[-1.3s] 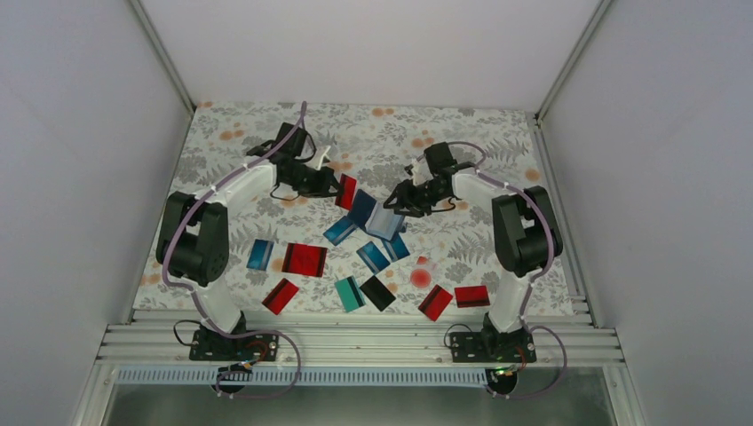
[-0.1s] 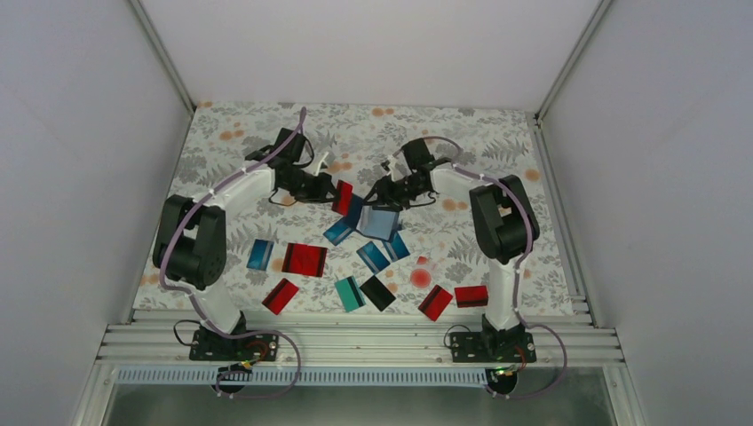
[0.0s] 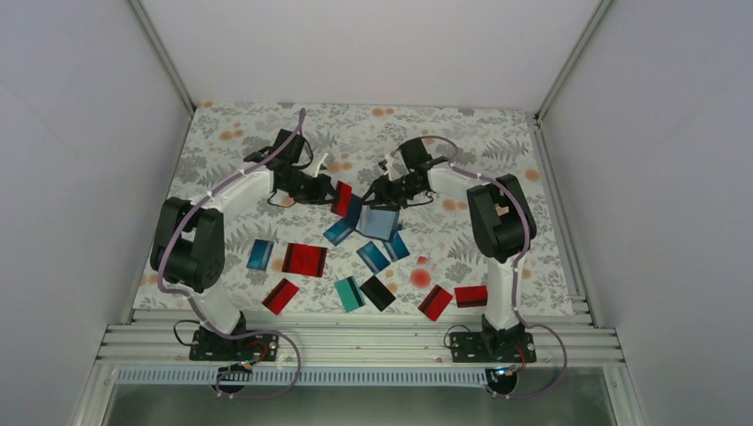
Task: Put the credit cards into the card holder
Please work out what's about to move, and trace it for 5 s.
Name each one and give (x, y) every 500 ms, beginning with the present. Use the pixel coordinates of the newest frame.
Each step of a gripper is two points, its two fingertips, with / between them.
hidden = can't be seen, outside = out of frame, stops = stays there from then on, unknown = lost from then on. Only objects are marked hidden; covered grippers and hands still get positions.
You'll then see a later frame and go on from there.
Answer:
red credit card: (341, 199) (347, 202) (354, 205) (359, 209) (358, 219) (359, 217) (360, 212) (358, 212) (356, 212) (356, 218) (360, 220)
robot's left gripper: (339, 199)/(339, 199) (335, 205)/(335, 205) (340, 205)/(340, 205) (355, 209)/(355, 209) (354, 224)/(354, 224) (356, 217)/(356, 217) (357, 213)/(357, 213) (355, 213)/(355, 213) (354, 213)/(354, 213) (355, 219)/(355, 219) (357, 220)/(357, 220)
robot's right gripper: (361, 203)/(370, 207) (345, 204)/(354, 208) (341, 202)/(351, 206) (344, 200)/(353, 204) (353, 194)/(362, 199) (369, 192)/(379, 198) (380, 204)/(389, 208) (383, 211)/(388, 213) stops

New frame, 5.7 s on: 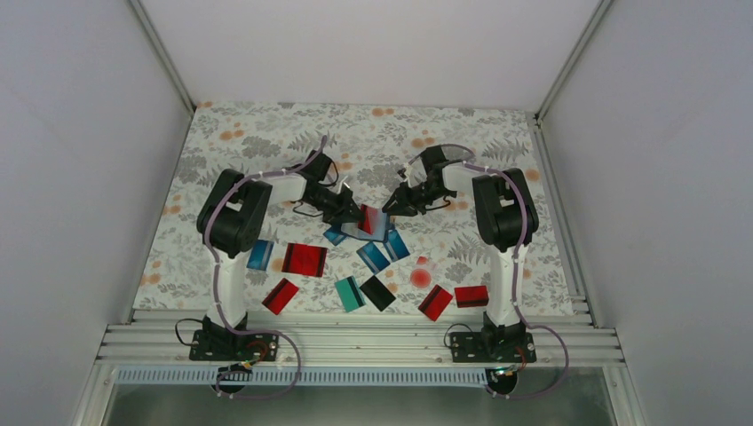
robot's left gripper: (365, 220)/(365, 220) (367, 222)/(368, 221) (367, 222)/(374, 217) (368, 221)/(383, 215) (359, 219)/(386, 210) (360, 215)/(373, 213) (363, 222)/(363, 222) stops

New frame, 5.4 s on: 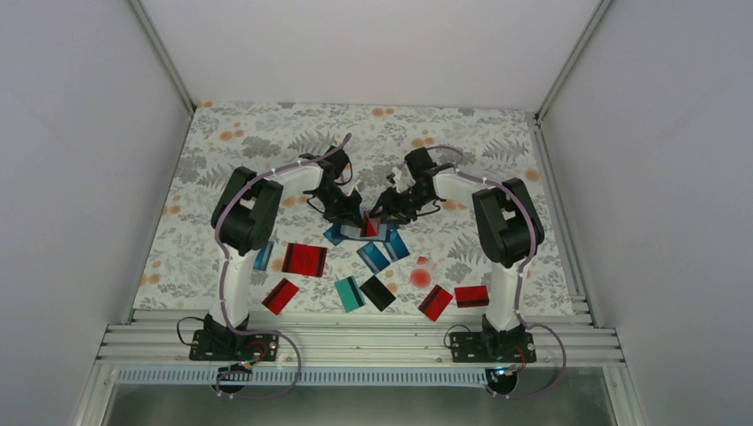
red credit card: (371, 224) (364, 223) (357, 223) (350, 222) (348, 222) (348, 222) (348, 220) (348, 220) hidden hidden hidden
robot's left gripper: (362, 227)/(362, 227) (361, 226)/(361, 226) (351, 210)/(351, 210) (334, 196)/(334, 196) (322, 204)/(322, 204) (311, 223)/(314, 222) (320, 262)/(326, 261) (274, 285)/(300, 274) (262, 312)/(281, 293) (265, 317)/(279, 296) (270, 316)/(281, 296)
robot's right gripper: (370, 216)/(380, 221) (365, 215)/(375, 219) (359, 213)/(369, 216) (344, 212)/(354, 215) (336, 216)/(346, 220) (339, 209)/(351, 212) (370, 251)/(383, 251) (363, 262)/(376, 259) (300, 265)/(308, 262) (291, 276)/(294, 274) (286, 282)/(289, 281)

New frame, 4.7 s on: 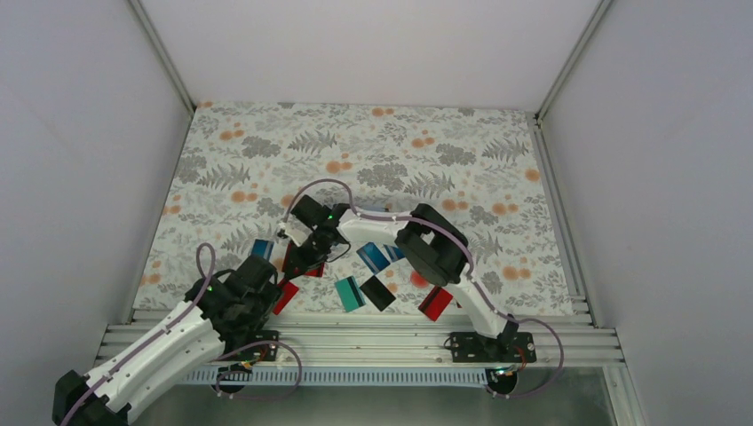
red credit card: (280, 295) (280, 297) (278, 298) (278, 294) (276, 274) (279, 235) (313, 158) (341, 106) (346, 100) stops
robot's left gripper: (267, 316)/(280, 296) (271, 316)/(282, 296) (274, 312)/(283, 294) (267, 304)/(277, 289) (275, 282)/(275, 282) (275, 234)/(275, 234) (308, 139)/(308, 139) (335, 105)/(335, 105) (338, 98)/(338, 98) stops
robot's right gripper: (287, 278)/(290, 277) (285, 282)/(288, 281) (285, 284)/(288, 282) (286, 284)/(288, 283) (286, 284)/(288, 283) (311, 219)/(319, 219) (360, 133)/(369, 144) (362, 99)/(367, 114) (363, 90)/(367, 106) (363, 88)/(367, 101) (354, 88)/(356, 95)

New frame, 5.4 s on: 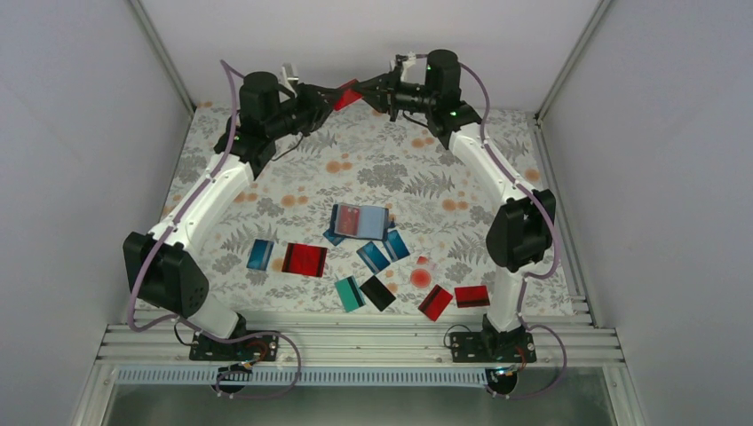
red credit card: (347, 95) (360, 123) (361, 157) (354, 173) (353, 181) (353, 184) (353, 187) (352, 189) (351, 193) (356, 204) (356, 208)
robot's left gripper: (339, 99)/(341, 94) (320, 131)/(337, 123) (334, 161)/(341, 161) (340, 172)/(344, 172) (343, 179)/(347, 179) (350, 183)/(352, 183) (347, 182)/(350, 182) (349, 186)/(349, 186) (347, 190)/(347, 190) (353, 202)/(353, 202) (354, 205)/(354, 205)
robot's right gripper: (352, 88)/(353, 89) (370, 103)/(370, 103) (366, 148)/(366, 149) (352, 168)/(352, 168) (353, 173)/(353, 173) (352, 175)/(352, 175) (353, 177)/(353, 177) (353, 177)/(353, 178) (376, 195)/(385, 198) (380, 205)/(389, 207) (384, 213)/(396, 215)

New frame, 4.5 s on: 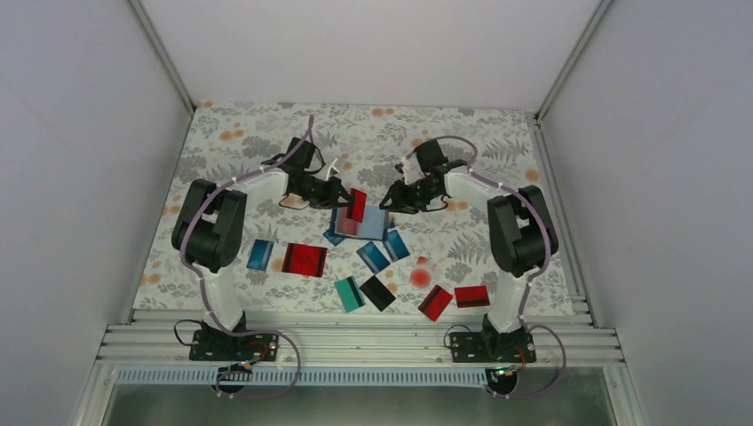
red credit card: (356, 205) (356, 208) (359, 210) (358, 210) (355, 210) (356, 213) (359, 219) (360, 222) (362, 223) stops
robot's left gripper: (354, 203)/(354, 203) (354, 206)/(354, 206) (357, 207)/(357, 207) (358, 211)/(358, 211) (353, 204)/(353, 204) (354, 213)/(354, 213) (357, 218)/(357, 218) (359, 220)/(359, 220) stops
robot's right gripper: (380, 207)/(389, 209) (384, 213)/(396, 215) (388, 220)/(395, 220) (392, 222)/(393, 222) stops

